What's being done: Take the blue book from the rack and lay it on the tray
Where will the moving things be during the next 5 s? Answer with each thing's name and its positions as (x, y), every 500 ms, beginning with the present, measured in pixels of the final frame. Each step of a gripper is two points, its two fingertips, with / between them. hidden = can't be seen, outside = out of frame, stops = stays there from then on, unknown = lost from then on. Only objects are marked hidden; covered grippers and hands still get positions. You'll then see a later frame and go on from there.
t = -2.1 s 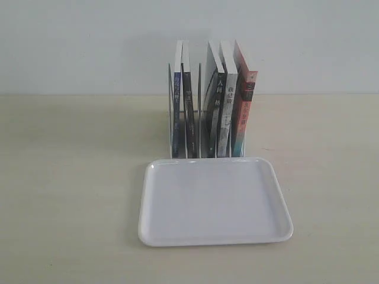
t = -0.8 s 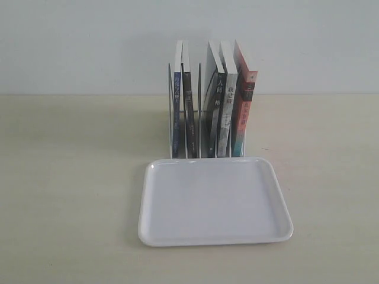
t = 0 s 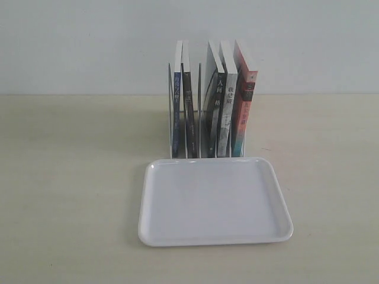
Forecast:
red and teal book: (243, 98) (243, 98) (243, 98) (243, 98) (243, 98) (243, 98) (243, 98) (244, 98) (244, 98) (245, 98) (247, 88)
robot's right gripper: outside outside outside outside (291, 66)/(291, 66) (281, 52)/(281, 52) (248, 51)/(269, 54) (242, 60)/(263, 63) (238, 70)/(259, 72) (241, 80)/(251, 81) (243, 71)/(252, 72)

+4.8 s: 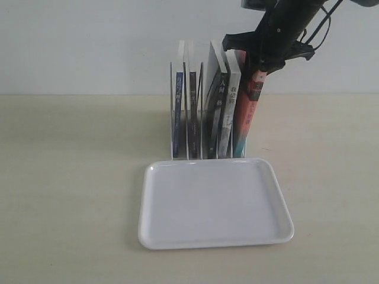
red and teal book: (248, 99) (247, 71) (247, 71) (247, 71) (247, 71) (247, 75) (245, 84) (245, 95) (245, 99) stops
robot's right gripper: (242, 80)/(252, 81) (245, 50)/(254, 51) (246, 50)/(255, 51) (246, 50)/(256, 51) (247, 49)/(257, 50) (247, 49)/(257, 50) (240, 66)/(250, 66) (236, 72)/(254, 72) (243, 26)/(263, 28) (220, 24)/(230, 24) (223, 54)/(239, 53)

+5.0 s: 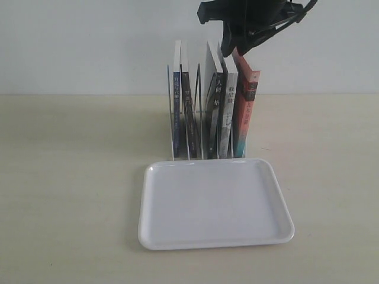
robot's right gripper: (222, 54)/(238, 53) (220, 57)/(236, 56) (225, 54)/(241, 52) (223, 60)/(238, 59) (220, 66)/(235, 65) (221, 69)/(236, 68) (220, 75)/(235, 74) (220, 76)/(234, 76) stops

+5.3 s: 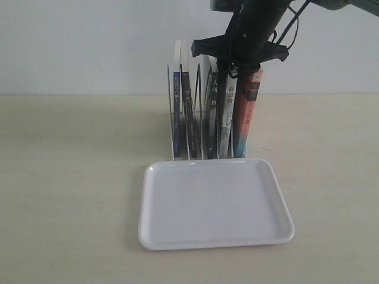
white and grey book: (227, 99) (227, 89) (227, 79) (227, 71) (226, 79) (226, 94) (226, 99) stops
robot's right gripper: (216, 83)/(231, 84) (220, 83)/(230, 83) (221, 48)/(232, 48) (223, 41)/(234, 41) (222, 50)/(232, 51) (219, 72)/(229, 71) (212, 45)/(228, 46) (151, 31)/(168, 32) (156, 41)/(173, 42) (150, 64)/(176, 66) (149, 71)/(174, 73)

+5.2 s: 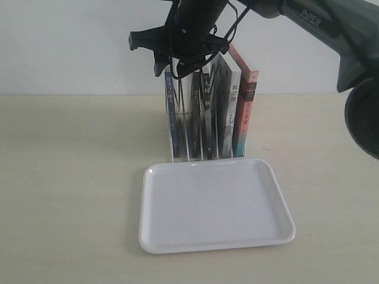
blue book: (172, 99) (173, 99) (179, 99) (179, 72) (180, 58) (197, 47) (271, 46) (346, 44) (323, 90) (300, 136) (261, 153)
robot's right gripper: (156, 73)/(179, 73) (158, 78)/(179, 79) (171, 80)/(177, 80) (176, 39)/(183, 39) (182, 25)/(189, 25) outside outside outside (363, 74)/(375, 71) (281, 103)/(290, 98) (182, 132)/(189, 126)

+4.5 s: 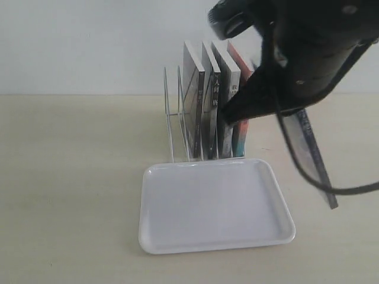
blue book: (300, 136) (261, 153) (222, 169) (231, 176) (231, 183) (220, 203) (217, 207) stops
robot's right gripper: (281, 103)/(290, 98) (182, 132)/(189, 126) (181, 142)/(188, 136) (193, 148)/(199, 142) (191, 179)/(200, 171) (153, 210)/(191, 187) (163, 156)/(164, 155) (244, 81)/(245, 81) outside outside outside

